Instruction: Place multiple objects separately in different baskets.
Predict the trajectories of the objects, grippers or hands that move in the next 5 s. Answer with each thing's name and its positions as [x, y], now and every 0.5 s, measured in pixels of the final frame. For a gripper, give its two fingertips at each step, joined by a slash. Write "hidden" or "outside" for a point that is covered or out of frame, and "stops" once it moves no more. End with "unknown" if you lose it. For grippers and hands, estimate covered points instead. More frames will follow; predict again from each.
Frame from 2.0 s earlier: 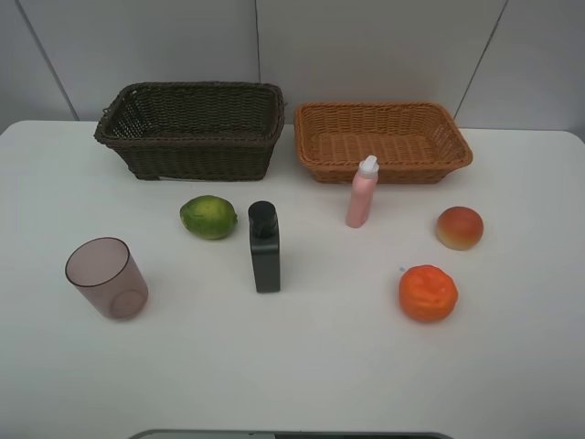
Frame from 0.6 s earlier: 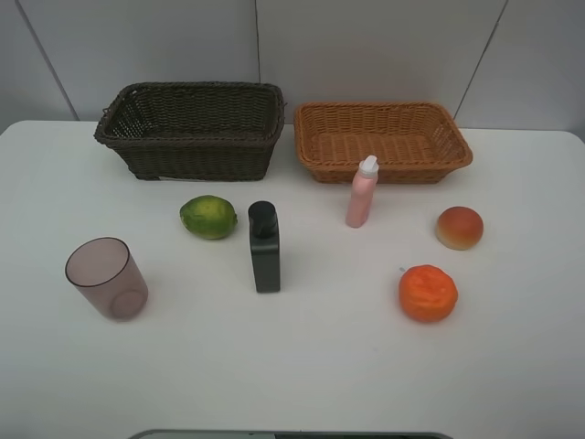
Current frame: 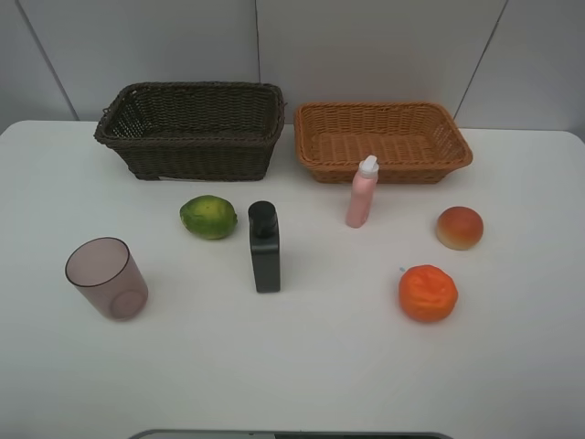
black robot gripper: outside outside outside [566, 175]/[583, 177] [486, 198]/[560, 200] [462, 205]/[533, 209] [457, 203]/[527, 203] [442, 213]/[508, 213] [432, 222]/[496, 223] [425, 230]/[488, 233] [428, 233]/[485, 235]

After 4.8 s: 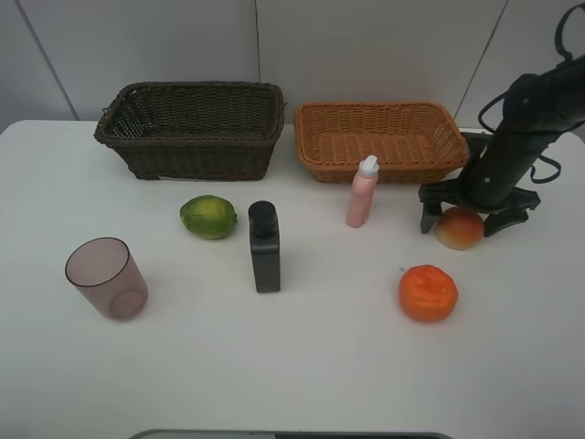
red-yellow peach: [459, 228] [462, 230] [462, 229] [464, 221] [465, 178] [426, 127] [401, 122] [394, 133] [386, 144] stops
black robot gripper: [424, 231]/[486, 235] [436, 235]/[482, 234] [436, 234]/[482, 233] [438, 227]/[485, 225] [437, 187]/[488, 182] [401, 139]/[449, 126] [380, 130]/[425, 119] [375, 130]/[425, 121] [369, 131]/[425, 123] [395, 164]/[458, 158] [402, 236]/[472, 226]

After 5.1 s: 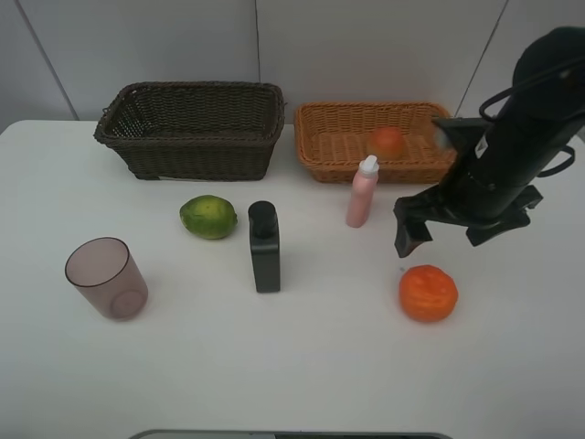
orange tangerine: [428, 293] [428, 293] [428, 293] [428, 293] [427, 293] [426, 294] [427, 293] [430, 292] [435, 267] [444, 168] [441, 116]
black robot gripper: [401, 255]/[473, 244] [398, 275]/[472, 275] [394, 286]/[467, 288] [388, 294]/[461, 295] [386, 302]/[455, 302] [392, 304]/[452, 300] [393, 304]/[453, 300] [396, 303]/[457, 298] [401, 280]/[462, 273] [411, 184]/[473, 172] [410, 130]/[467, 118]

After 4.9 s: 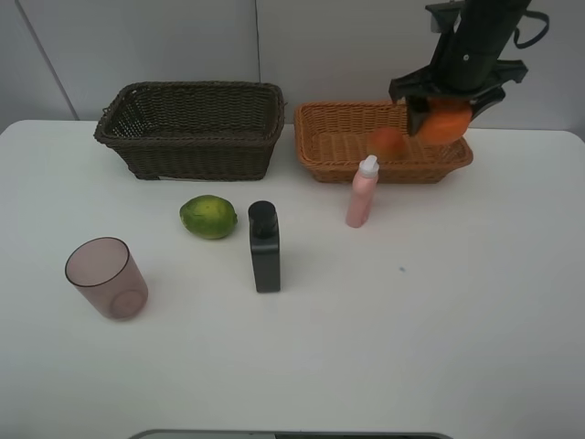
red-yellow peach: [386, 144] [386, 144] [384, 144] [378, 143] [371, 143] [371, 143] [371, 143] hidden hidden hidden hidden
orange tangerine: [443, 119] [434, 108] [422, 131] [416, 135] [409, 140] stops
black robot gripper: [411, 134]/[470, 121] [405, 118]/[457, 109] [398, 141]/[444, 133] [396, 132]/[449, 125] [394, 123]/[453, 117] [379, 115]/[447, 111] [342, 140]/[416, 145] [337, 161]/[409, 167] [332, 181]/[401, 188] [346, 189]/[382, 193] [351, 189]/[377, 192]

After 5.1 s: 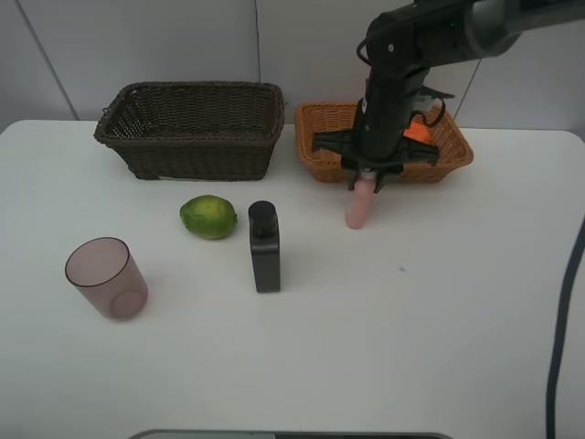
pink bottle with white cap: [362, 195] [361, 192] [339, 132] [280, 86] [232, 65] [224, 92] [211, 109] [195, 119] [185, 125] stops
black robot gripper: [351, 189]/[377, 192] [350, 187]/[376, 189] [327, 131]/[357, 122] [267, 83]/[299, 71] [220, 58]/[250, 49] [213, 85]/[239, 76] [220, 99]/[256, 87] [228, 106]/[278, 90] [245, 113]/[304, 94] [275, 119]/[336, 100] [310, 128]/[374, 109]

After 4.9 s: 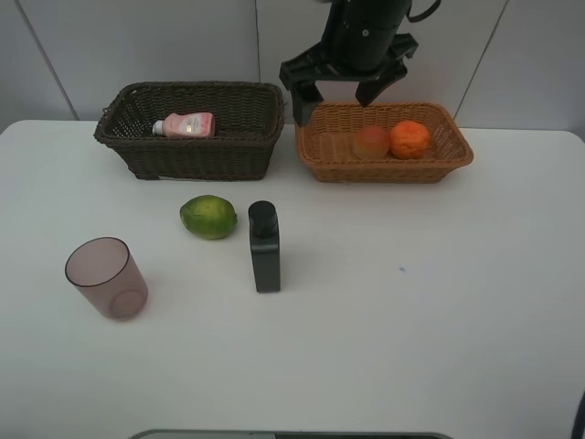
black robot gripper: [301, 125]/[364, 105] [358, 141]/[425, 128] [415, 157]/[486, 151] [576, 164]/[581, 162] outside outside outside outside outside outside outside

